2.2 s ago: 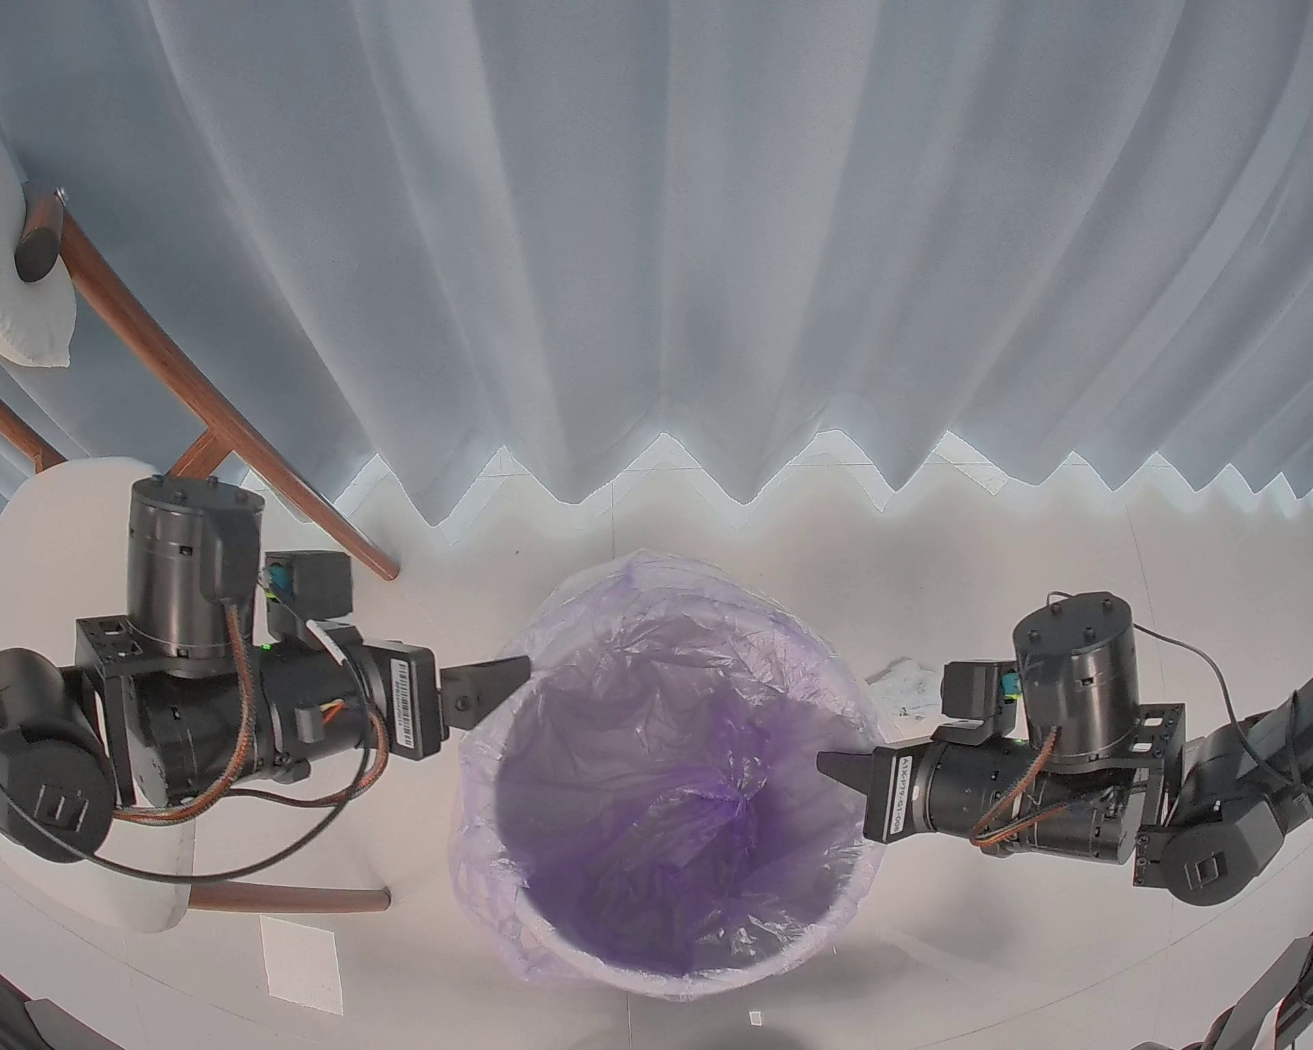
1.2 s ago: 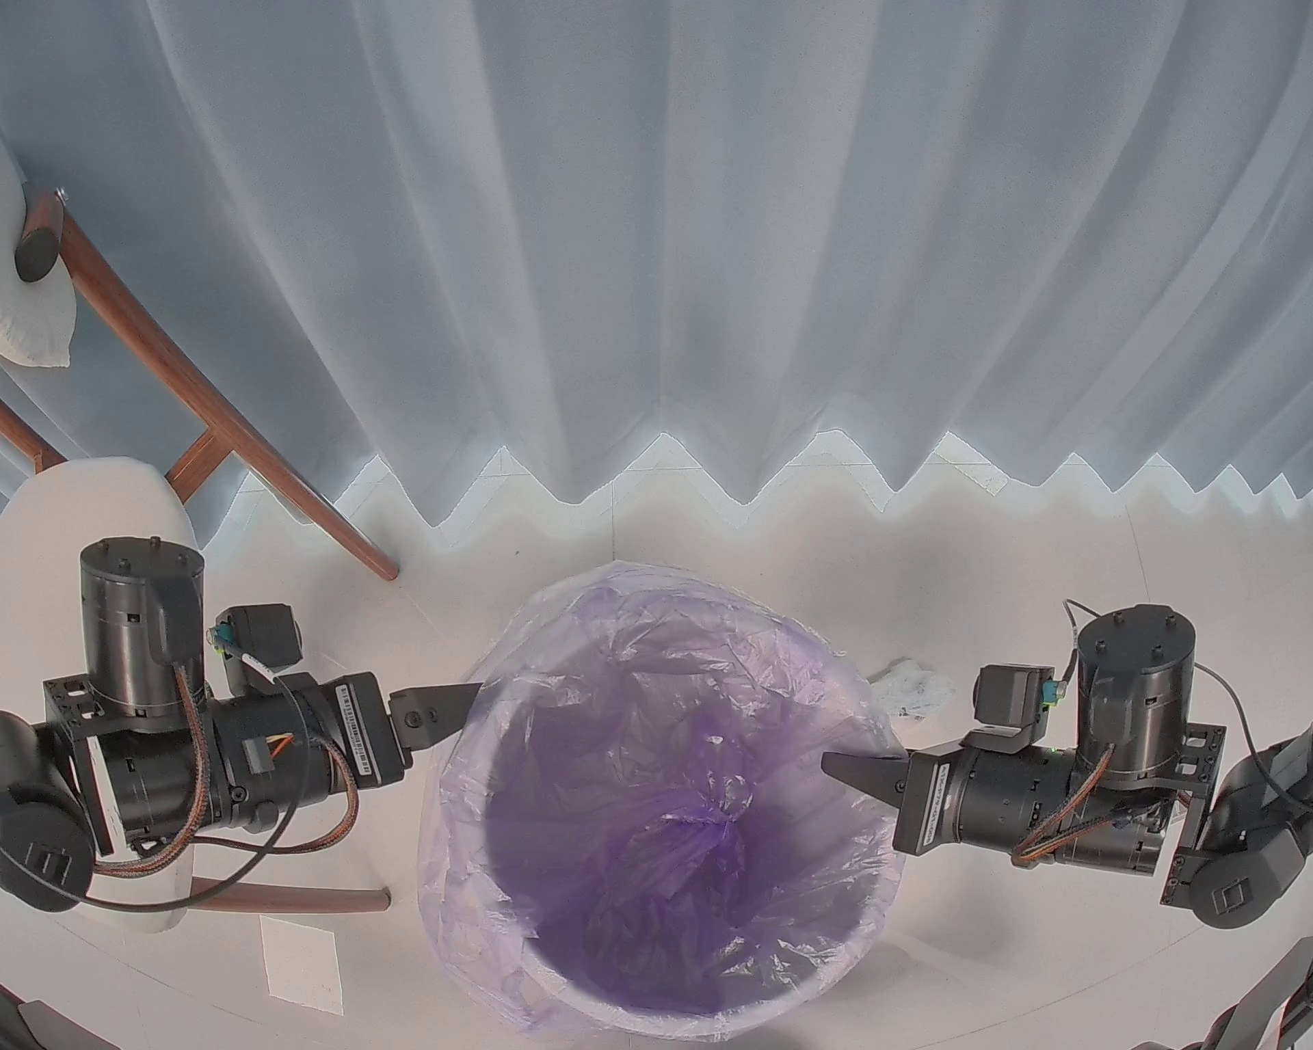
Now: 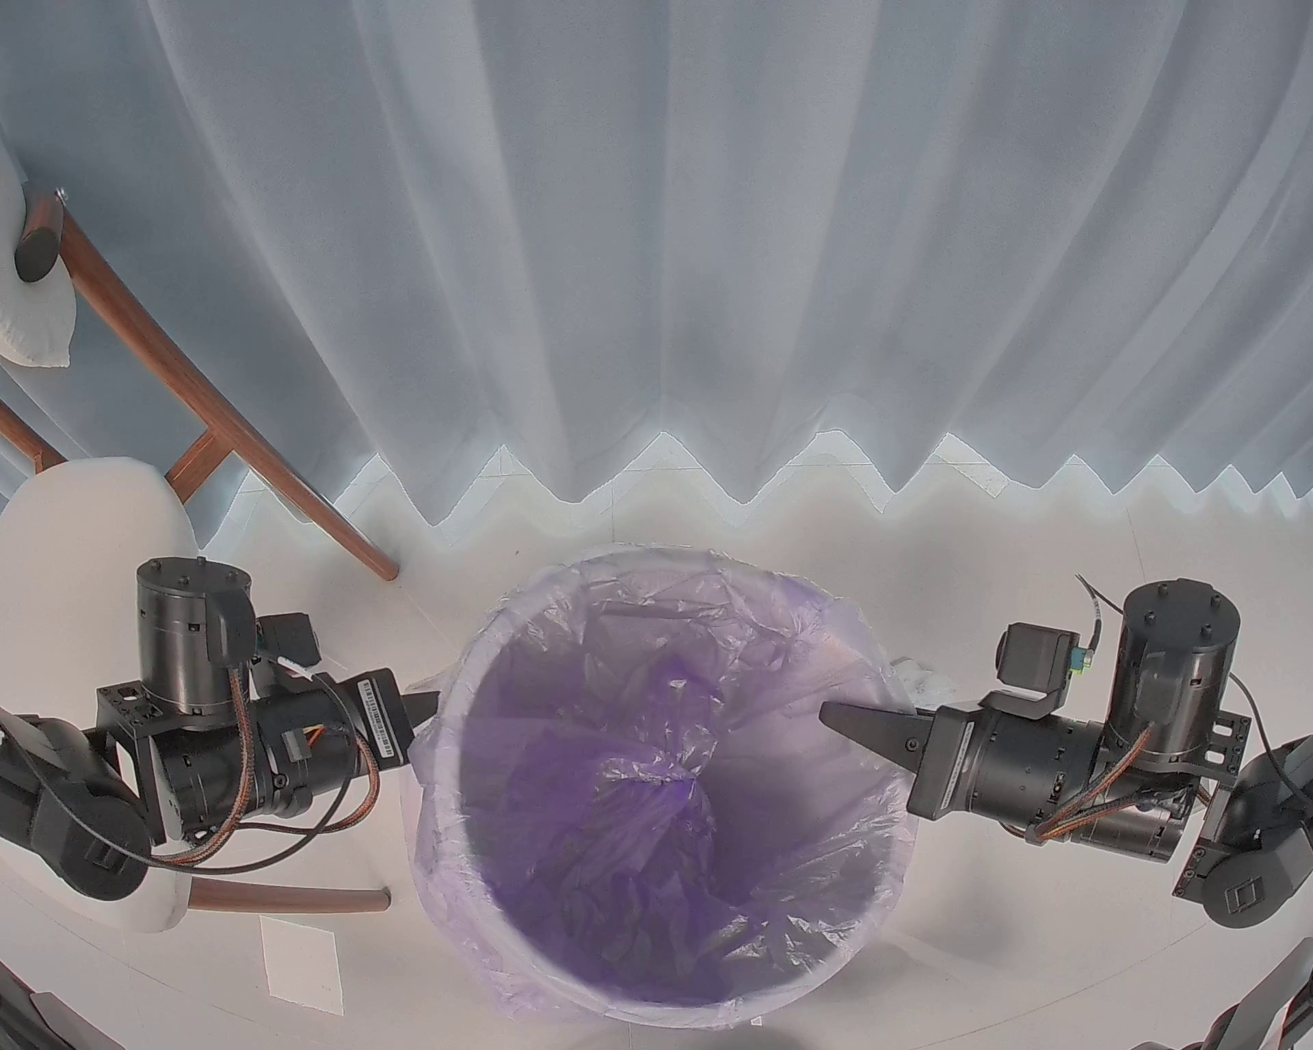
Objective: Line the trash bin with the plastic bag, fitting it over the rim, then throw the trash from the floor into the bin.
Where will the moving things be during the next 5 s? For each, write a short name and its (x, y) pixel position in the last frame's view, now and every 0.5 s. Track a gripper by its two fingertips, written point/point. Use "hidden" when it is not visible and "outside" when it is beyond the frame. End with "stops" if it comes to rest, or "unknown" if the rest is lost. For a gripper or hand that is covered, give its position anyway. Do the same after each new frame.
round trash bin: (675, 792) (677, 781) (771, 701) (765, 693) (746, 715) (728, 733) (707, 714) (691, 716) (663, 716) (659, 742) (666, 731)
purple plastic bag: (663, 787) (671, 779) (763, 695) (760, 688) (748, 711) (734, 729) (715, 710) (700, 712) (673, 712) (667, 738) (675, 728)
robot's left gripper: (437, 706)/(442, 704) (391, 694)/(464, 666) (347, 630)/(429, 588) (222, 611)/(299, 586) (112, 690)/(184, 678) (99, 829)/(181, 854) (90, 900)/(179, 947) (80, 896)/(168, 944) stops
robot's right gripper: (825, 722)/(835, 721) (830, 712)/(840, 712) (902, 658)/(911, 660) (888, 646)/(898, 648) (855, 658)/(866, 657) (830, 677)/(840, 675) (804, 655)/(815, 654) (791, 661)/(802, 659) (763, 661)/(774, 659) (749, 688)/(766, 686) (741, 695)/(817, 693)

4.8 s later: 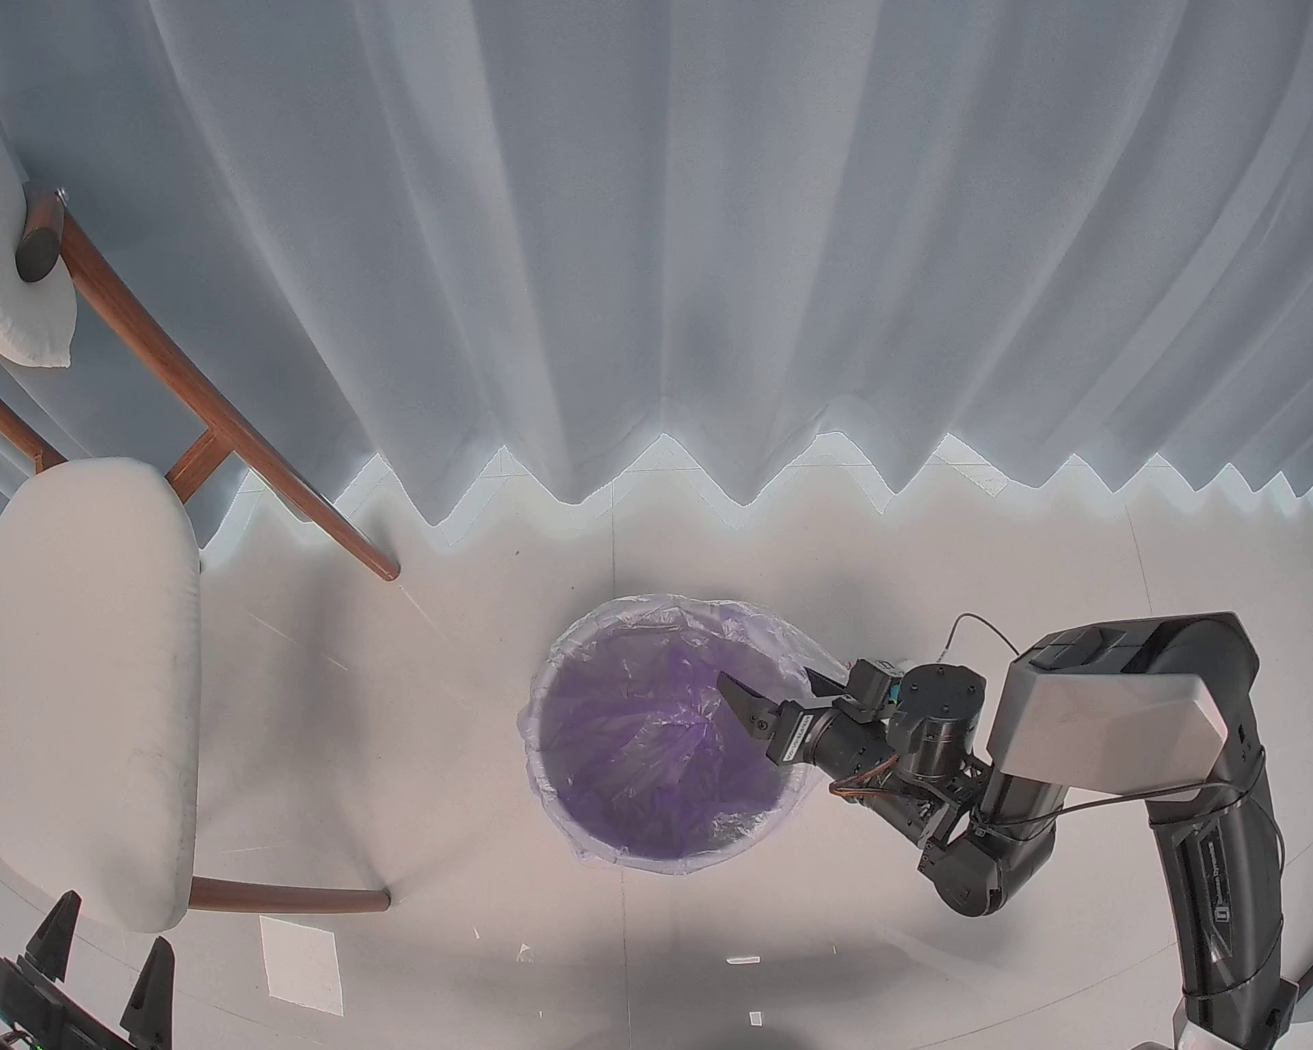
round trash bin: (667, 736) (665, 722) (665, 625) (663, 598) (664, 599) (661, 589) (659, 578) stops
purple plastic bag: (673, 734) (677, 718) (677, 625) (675, 600) (675, 601) (673, 594) (670, 586) stops
crumpled white trash: (905, 691) (903, 685) (899, 623) (895, 600) stops
robot's left gripper: (80, 897)/(166, 943) (89, 898)/(163, 940) (86, 895)/(166, 942) (75, 885)/(157, 933) (73, 884)/(154, 930) (71, 883)/(152, 928) (69, 883)/(149, 926) (68, 883)/(147, 924) (68, 882)/(147, 924) (73, 883)/(158, 933) (72, 883)/(155, 931)
robot's right gripper: (723, 685)/(798, 681) (781, 695)/(858, 698) (803, 794)/(886, 783) (740, 767)/(745, 766) (697, 741)/(702, 741) (690, 739)/(695, 738) (677, 708)/(681, 707) (677, 725)/(681, 725) (672, 733)/(676, 733) (706, 812)/(711, 811) (961, 690)/(966, 690)

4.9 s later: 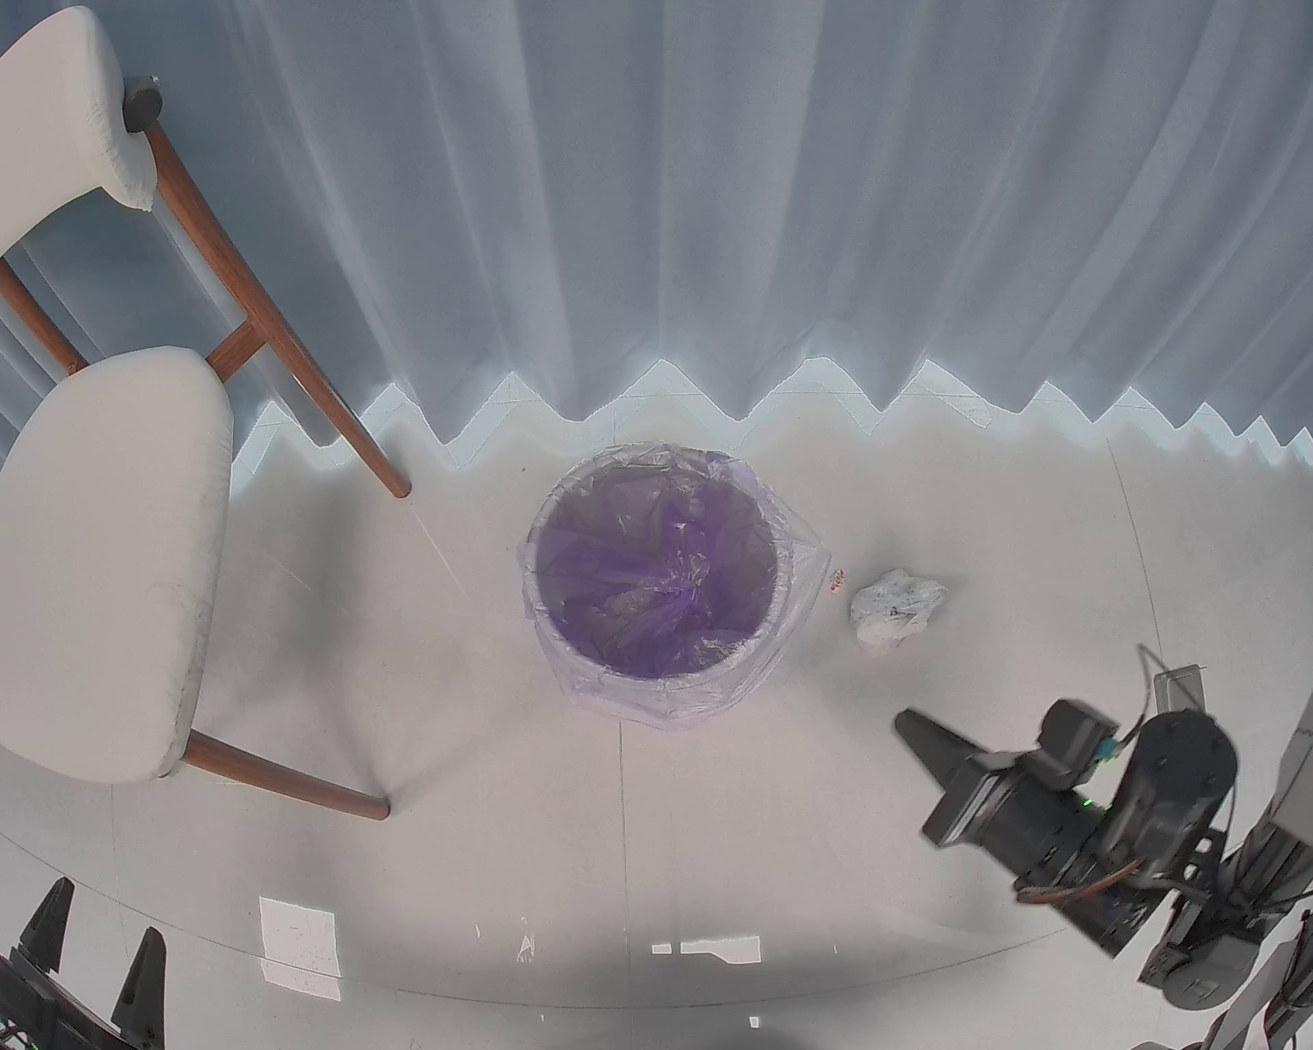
round trash bin: (656, 570) (656, 570) (656, 570) (656, 570) (656, 579) (656, 613) (656, 625) stops
purple plastic bag: (669, 580) (669, 580) (669, 580) (669, 580) (669, 589) (669, 621) (669, 634) stops
crumpled white trash: (895, 607) (895, 607) (895, 607) (895, 607) (895, 614) (898, 639) (899, 648) (913, 654) (962, 705) (964, 709) (944, 688)
robot's right gripper: (899, 729)/(903, 729) (1086, 600)/(1090, 601) (1040, 595)/(1069, 602) (948, 635)/(1014, 647) (900, 630)/(965, 642) (888, 642)/(951, 654) (886, 644)/(942, 655) (931, 636)/(937, 637) (981, 678)/(987, 679) (1009, 722)/(1016, 719) (966, 665)/(974, 660)

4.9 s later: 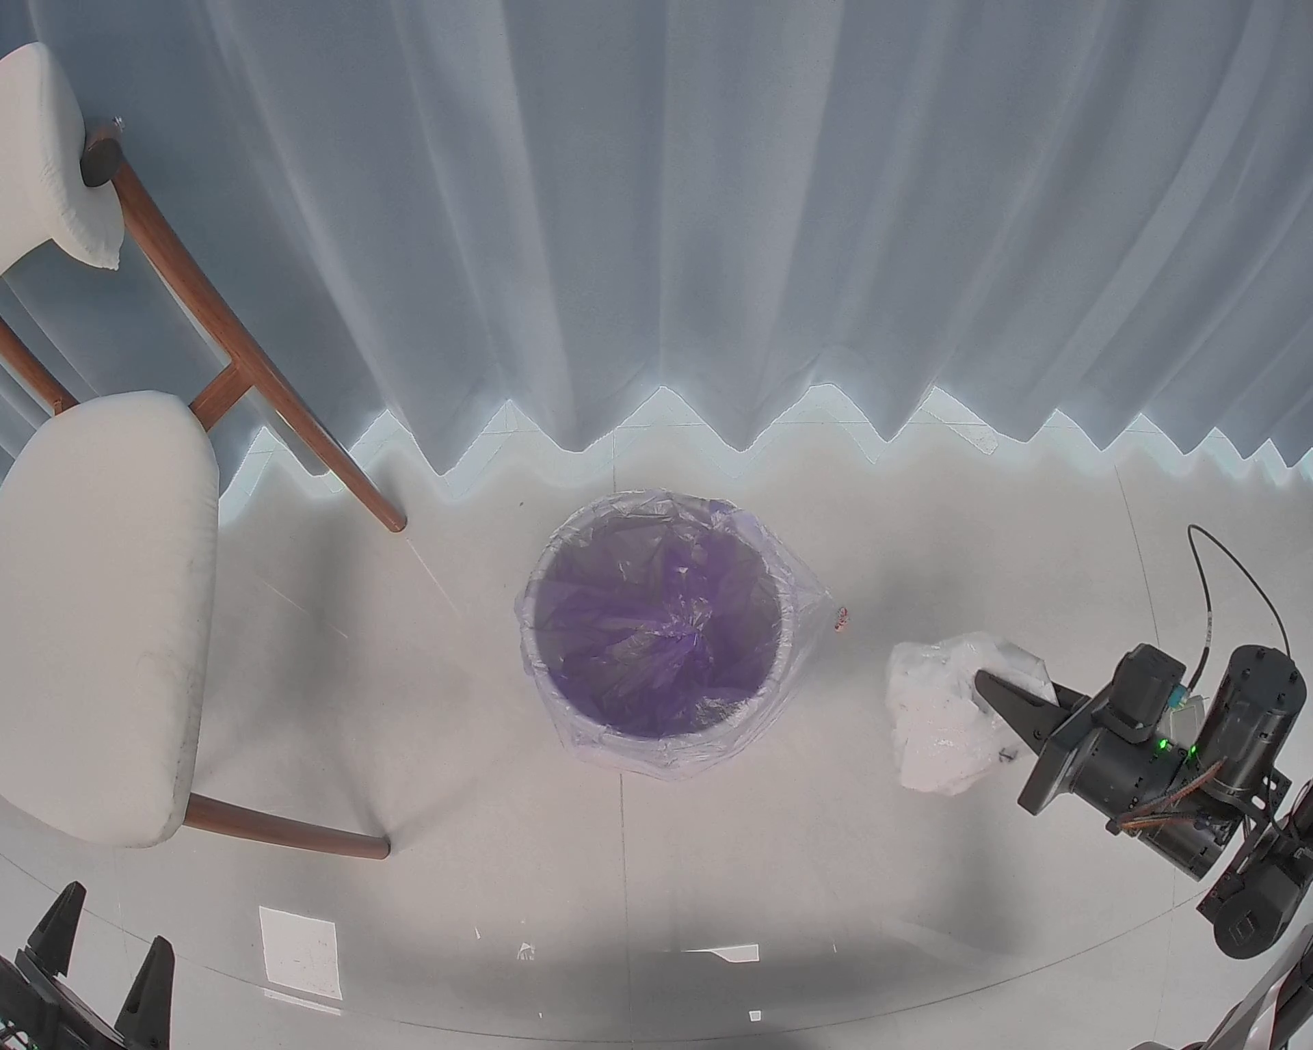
crumpled white trash: (966, 712) (853, 596) (764, 566) (705, 589) (699, 594) (671, 613) stops
robot's right gripper: (979, 686)/(987, 681) (880, 551)/(888, 547) (748, 545)/(757, 541) (718, 574)/(726, 570) (712, 573)/(720, 570) (674, 578)/(760, 546) (713, 567)/(805, 539) (858, 516)/(952, 505) (1135, 506)/(1204, 517) (1244, 568)/(1302, 570) (1247, 781)/(1312, 743)

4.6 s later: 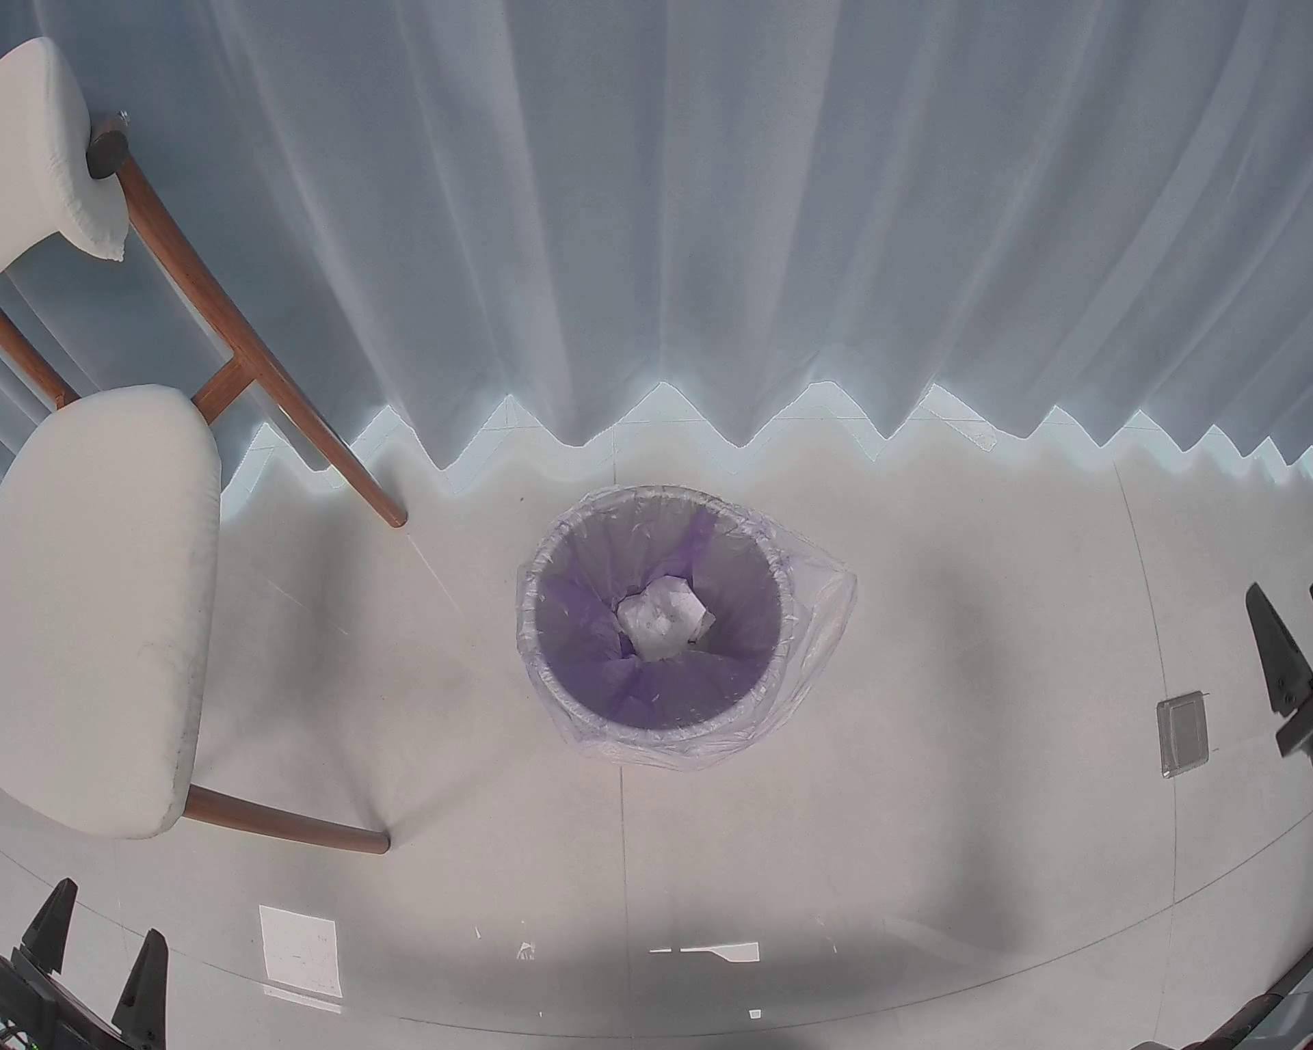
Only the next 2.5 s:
robot's left gripper: (76, 884)/(160, 935) (75, 884)/(160, 935) (66, 881)/(157, 932) (87, 890)/(187, 960) (75, 888)/(171, 944) (86, 896)/(185, 957)
robot's right gripper: (1250, 600)/(1309, 596) (1230, 834)/(1299, 787) (1212, 897)/(1283, 841) stops

